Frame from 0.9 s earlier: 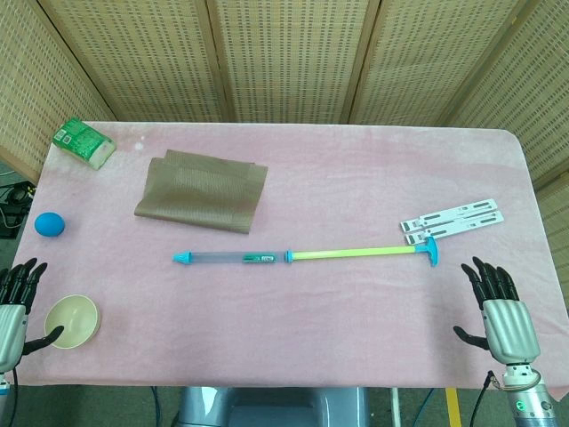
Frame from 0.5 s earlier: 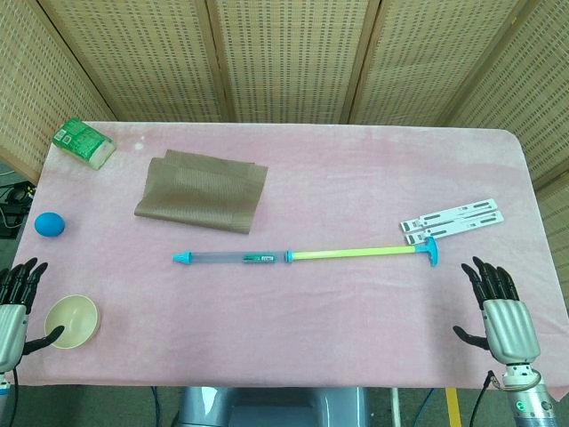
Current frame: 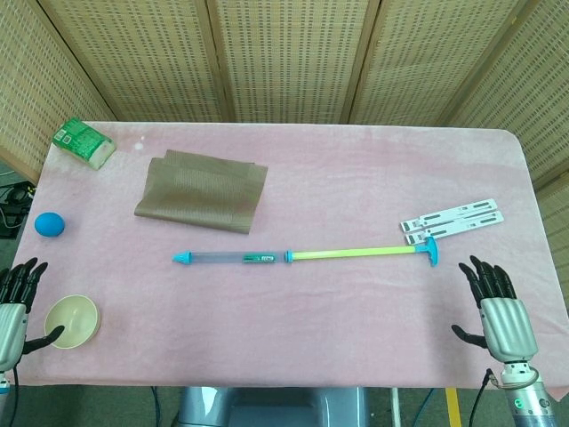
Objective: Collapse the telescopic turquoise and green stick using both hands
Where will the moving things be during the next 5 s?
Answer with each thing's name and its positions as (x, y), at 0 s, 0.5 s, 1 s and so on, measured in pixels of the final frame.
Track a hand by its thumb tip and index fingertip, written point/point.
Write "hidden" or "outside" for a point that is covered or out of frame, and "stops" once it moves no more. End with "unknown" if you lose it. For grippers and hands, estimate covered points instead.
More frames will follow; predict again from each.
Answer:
turquoise and green telescopic stick: (305, 255) (305, 255) (305, 255) (305, 255) (307, 254) (308, 255) (303, 248) (302, 244) stops
left robot hand: (63, 327)/(47, 263) (59, 325)/(40, 261) (59, 324)/(41, 260) (62, 324)/(45, 260) (62, 324)/(46, 261) (66, 323)/(50, 260) (70, 309)/(54, 245) (80, 273)/(73, 224) (113, 252)/(114, 214) (156, 246)/(161, 211) (170, 257)/(175, 226)
right robot hand: (453, 326)/(460, 263) (440, 282)/(442, 246) (431, 257)/(433, 235) (426, 256)/(428, 236) (424, 259)/(426, 242) (425, 258)/(428, 249) (424, 253)/(425, 242) (429, 249)/(431, 239) stops

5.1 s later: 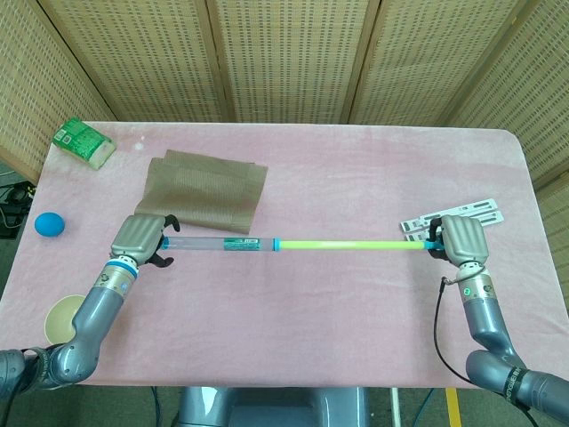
turquoise and green telescopic stick: (300, 245) (301, 245) (301, 246) (303, 247) (305, 251) (305, 255) (304, 258) (306, 264) (330, 282) (338, 291) (338, 292)
left robot hand: (172, 260)/(178, 230) (176, 252)/(181, 235) (182, 250)/(186, 235) (196, 252)/(199, 237) (216, 254)/(220, 240) (226, 258)/(229, 244) (230, 260)/(234, 246) (226, 266)/(235, 236) (197, 282)/(207, 228) (155, 288)/(161, 226) (95, 313)/(87, 252)
right robot hand: (429, 250)/(432, 241) (432, 249)/(435, 240) (427, 251)/(431, 242) (415, 253)/(418, 243) (398, 258)/(401, 249) (389, 262)/(392, 254) (382, 266)/(384, 257) (381, 270)/(379, 256) (412, 285)/(409, 238) (432, 300)/(428, 241) (450, 318)/(450, 256)

